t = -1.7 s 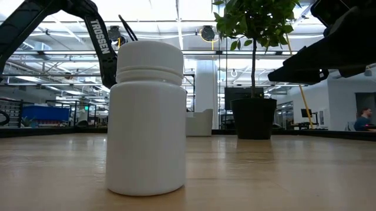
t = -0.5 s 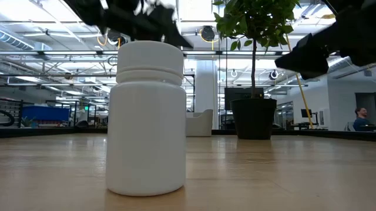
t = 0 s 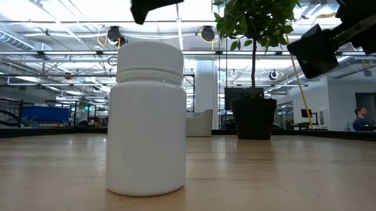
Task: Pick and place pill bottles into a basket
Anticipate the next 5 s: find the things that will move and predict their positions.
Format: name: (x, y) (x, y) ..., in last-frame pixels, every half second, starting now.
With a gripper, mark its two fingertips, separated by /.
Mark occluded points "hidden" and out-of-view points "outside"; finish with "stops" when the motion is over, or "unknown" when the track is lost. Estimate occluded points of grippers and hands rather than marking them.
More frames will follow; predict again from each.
white pill bottle: (146, 119) (146, 119) (146, 119) (146, 119) (146, 119) (146, 119) (146, 119) (146, 119) (147, 118) (170, 97) (185, 50)
robot's left gripper: outside outside outside (144, 2)/outside (145, 38)/outside (148, 19)/outside (151, 60)/(131, 6) (174, 87)/(166, 52) (172, 95)/(168, 70) (183, 83)/(185, 68) (190, 31)/(198, 26)
robot's right gripper: (345, 6)/(290, 51) (334, 35)/(298, 60) (339, 37)/(339, 37) (358, 70)/(358, 70) (357, 62)/(357, 62) stops

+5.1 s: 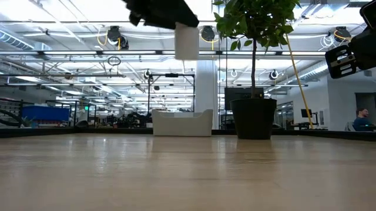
white pill bottle: (187, 40) (189, 66) (193, 88) (196, 100) (194, 105) (192, 110) hidden hidden hidden hidden hidden
robot's left gripper: (190, 28)/(197, 24) (187, 56)/(194, 54) (195, 81)/(201, 80) (195, 94)/(201, 93) (193, 100)/(198, 99) (192, 103)/(197, 102) (195, 113)/(200, 112) (194, 114)/(201, 112) (198, 88)/(203, 85) (169, 48)/(171, 37) (39, 64)/(13, 44)

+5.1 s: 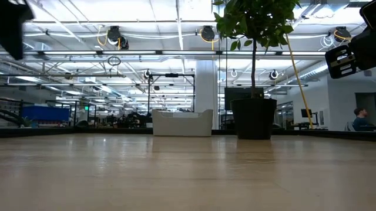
white pill bottle: hidden hidden hidden hidden hidden hidden (44, 90) (124, 96) (151, 84) (167, 84) (169, 99)
robot's left gripper: (21, 61)/outside outside outside outside outside outside (57, 79)/(54, 74) (132, 86)/(138, 87) (160, 74)/(166, 72) (167, 81)/(172, 80) (167, 98)/(172, 98)

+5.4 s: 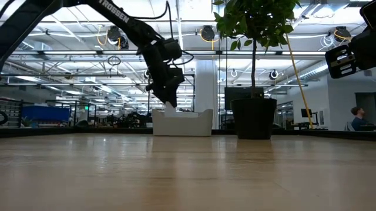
robot's left gripper: (170, 107)/(175, 107) (170, 112)/(176, 111) (167, 105)/(174, 104) (132, 55)/(134, 48) outside outside outside outside outside outside (103, 59)/(107, 57)

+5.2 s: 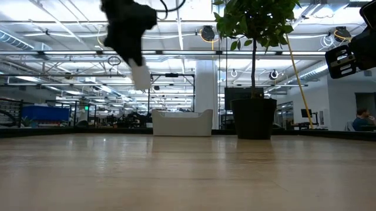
white pill bottle: (140, 74) (149, 83) (158, 93) (167, 102) (163, 109) hidden hidden hidden hidden hidden hidden
robot's left gripper: (133, 69)/(138, 66) (162, 72)/(168, 69) (165, 88)/(170, 86) (164, 97)/(168, 96) (161, 105)/(166, 104) (165, 104)/(172, 103) (155, 100)/(159, 99) (196, 69)/(196, 69) (174, 55)/(174, 55) (115, 50)/(111, 46) (88, 38)/(83, 34)
robot's right gripper: (358, 64)/(357, 64) (358, 64)/(357, 64) (358, 64)/(357, 64) (358, 64)/(357, 64) (358, 64)/(357, 64) (358, 64)/(357, 64) (358, 64)/(357, 64) (358, 64)/(357, 64) (358, 65)/(357, 65) (355, 26)/(354, 26) (355, 15)/(354, 15)

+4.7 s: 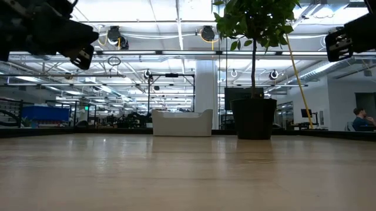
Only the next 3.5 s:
robot's left gripper: (99, 36)/(94, 31) (88, 37)/(83, 33) stops
robot's right gripper: (352, 24)/(351, 24) (354, 22)/(353, 22) (356, 25)/(355, 26) (343, 18)/(342, 18) (342, 23)/(341, 23) stops

